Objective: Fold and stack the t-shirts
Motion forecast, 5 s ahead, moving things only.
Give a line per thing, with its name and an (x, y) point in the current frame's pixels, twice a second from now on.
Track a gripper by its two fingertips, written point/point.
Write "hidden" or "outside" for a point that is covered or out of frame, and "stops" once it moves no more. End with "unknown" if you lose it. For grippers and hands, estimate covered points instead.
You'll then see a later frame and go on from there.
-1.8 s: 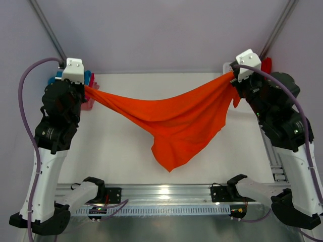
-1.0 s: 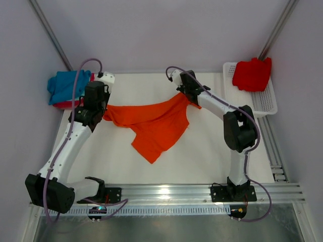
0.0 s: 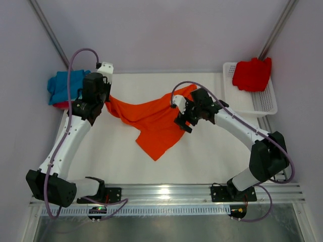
orange t-shirt: (158, 120) (158, 120) (158, 119) (158, 119) (158, 119) (158, 119) (158, 119) (158, 119) (156, 106) (156, 90) (163, 88)
robot's left gripper: (103, 90)/(103, 90) (105, 91)/(105, 91) (106, 91)/(106, 91) (106, 91)/(106, 91) (107, 91)/(107, 91) (107, 91)/(107, 91) (107, 92)/(107, 92) (108, 92)/(108, 92) (95, 82)/(95, 82) (85, 77)/(85, 77) (80, 60)/(80, 60)
robot's right gripper: (181, 129)/(186, 115) (163, 154)/(165, 139) (155, 159)/(155, 142) (155, 161)/(155, 145) (156, 165)/(157, 150) (157, 167)/(157, 152) (155, 162)/(155, 156) (154, 157)/(154, 157) (170, 99)/(170, 99) (216, 50)/(216, 50) (236, 26)/(236, 26)

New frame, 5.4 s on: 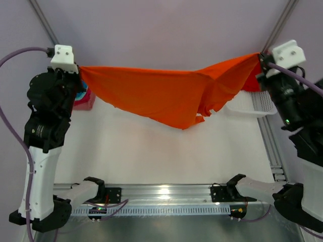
orange t-shirt: (170, 91) (179, 132) (165, 145) (161, 137) (163, 130) (163, 126) (163, 122) (161, 125) (160, 128) (160, 130) (160, 132)
robot's left gripper: (78, 67)/(78, 67) (77, 90)/(77, 90) (93, 93)/(93, 93) (114, 93)/(114, 93) (122, 86)/(122, 86) (118, 84)/(118, 84) (118, 85)/(118, 85) (116, 90)/(116, 90) (115, 93)/(115, 93) (115, 86)/(115, 86) (116, 95)/(116, 95)
robot's right gripper: (260, 52)/(260, 52) (281, 96)/(281, 96) (225, 76)/(225, 76) (201, 77)/(201, 77) (201, 73)/(201, 73) (202, 70)/(202, 70) (200, 71)/(200, 71) (200, 83)/(200, 83) (204, 92)/(204, 92) (204, 102)/(204, 102) (203, 111)/(203, 111)

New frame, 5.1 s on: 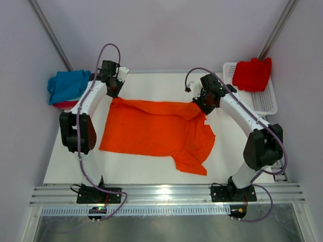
robot's left gripper: (115, 96)/(115, 96) (111, 101)/(111, 101) (113, 108)/(121, 114) (123, 106)/(132, 109) (131, 102)/(139, 104) (132, 107)/(140, 109) stops
robot's right gripper: (203, 112)/(203, 112) (205, 119)/(205, 119) (205, 124)/(210, 118) (196, 113)/(201, 107) (188, 114)/(193, 109) (191, 103)/(197, 98) (198, 100)/(204, 95) (204, 101)/(210, 97) (206, 93)/(213, 89) (203, 99)/(210, 94) (202, 103)/(208, 98)

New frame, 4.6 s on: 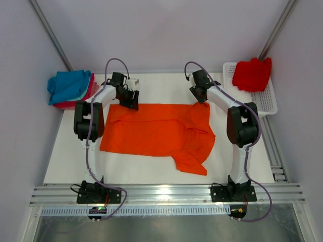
orange t-shirt: (160, 133) (160, 133) (161, 132) (163, 131) (164, 131) (166, 131) stops
robot's left gripper: (132, 108)/(138, 110) (132, 108)/(138, 110) (132, 108)/(138, 110) (132, 109)/(137, 110) (129, 111)/(135, 112) (120, 111)/(126, 112) (109, 113)/(116, 115) (110, 104)/(117, 106) (113, 134)/(119, 138) (104, 139)/(112, 143) (104, 140)/(111, 143)
robot's right gripper: (203, 100)/(209, 96) (202, 103)/(208, 99) (203, 106)/(207, 103) (209, 104)/(212, 102) (212, 103)/(215, 101) (217, 102)/(220, 101) (217, 89)/(223, 86) (214, 103)/(222, 99) (215, 142)/(221, 135) (214, 151)/(221, 142) (213, 155)/(220, 146)

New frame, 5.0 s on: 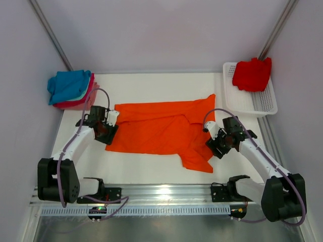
robot's left gripper: (104, 140)/(111, 143) (101, 146)/(109, 149) (103, 146)/(108, 149) (106, 147)/(107, 148) (104, 147)/(108, 149) (107, 147)/(110, 148) stops
robot's right gripper: (213, 154)/(220, 146) (213, 156)/(220, 148) (211, 160)/(217, 152) (210, 160)/(213, 150) (210, 163)/(212, 153) (211, 165)/(213, 155) (211, 167)/(212, 157) (207, 169)/(208, 159) (205, 165)/(207, 154) (206, 169)/(207, 160) (207, 169)/(207, 169)

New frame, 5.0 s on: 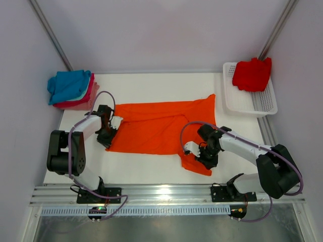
orange t-shirt: (167, 131) (167, 131) (165, 127) (167, 121) (168, 116) stops
robot's left gripper: (109, 148)/(109, 148) (109, 148)/(109, 148) (108, 147)/(108, 147) (105, 115)/(105, 115) (109, 108)/(109, 108) (111, 106)/(111, 106) (112, 101)/(113, 101) (115, 104)/(115, 104) (115, 103)/(118, 105) (109, 101)/(121, 105) (122, 104)/(133, 107)
robot's right gripper: (207, 169)/(207, 169) (206, 164)/(206, 164) (206, 138)/(206, 138) (205, 116)/(205, 116) (212, 103)/(212, 103) (208, 100)/(208, 100) (208, 99)/(208, 99) (207, 100)/(207, 100) (208, 100)/(208, 99) (206, 94)/(221, 84) (199, 125)/(211, 114)

